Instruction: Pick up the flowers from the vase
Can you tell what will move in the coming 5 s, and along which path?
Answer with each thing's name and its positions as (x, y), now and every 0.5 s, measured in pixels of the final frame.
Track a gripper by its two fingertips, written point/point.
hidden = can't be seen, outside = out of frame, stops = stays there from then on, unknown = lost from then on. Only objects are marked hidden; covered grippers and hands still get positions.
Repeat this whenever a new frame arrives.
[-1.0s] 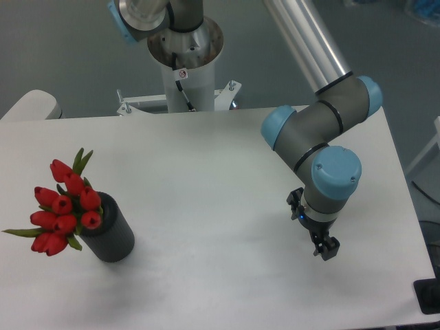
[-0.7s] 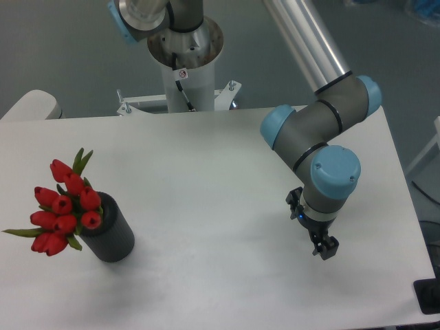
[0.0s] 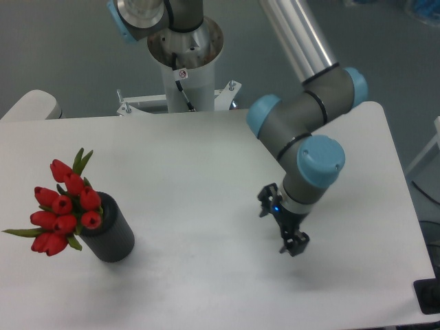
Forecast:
red tulip bouquet: (70, 213) (70, 213) (70, 213) (70, 213) (70, 213) (70, 213) (69, 213) (65, 210) (62, 206) (64, 199) (68, 187)
gripper: (283, 250)/(264, 217) (239, 234)/(221, 201) (199, 230)/(178, 196) (171, 228)/(148, 193) (135, 223)/(112, 185) (107, 222)/(88, 183) (90, 226)/(74, 185) (75, 227)/(64, 193) (66, 214)/(65, 211) (67, 208)/(66, 206) (67, 199)/(66, 198)

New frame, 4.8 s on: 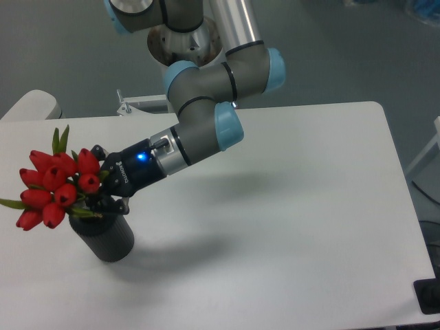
red tulip bouquet: (66, 192) (72, 180) (74, 175) (83, 171) (121, 191) (168, 216) (214, 242) (235, 237) (256, 234) (277, 236) (298, 239)
gripper: (67, 203)/(67, 202) (68, 194)/(68, 192) (66, 190)/(65, 188) (70, 188)/(69, 185) (103, 191)/(102, 188) (165, 226)/(163, 224) (211, 248)/(211, 248) (245, 241)/(245, 241) (262, 225)/(262, 225) (283, 233)/(283, 233) (302, 238)/(302, 238)

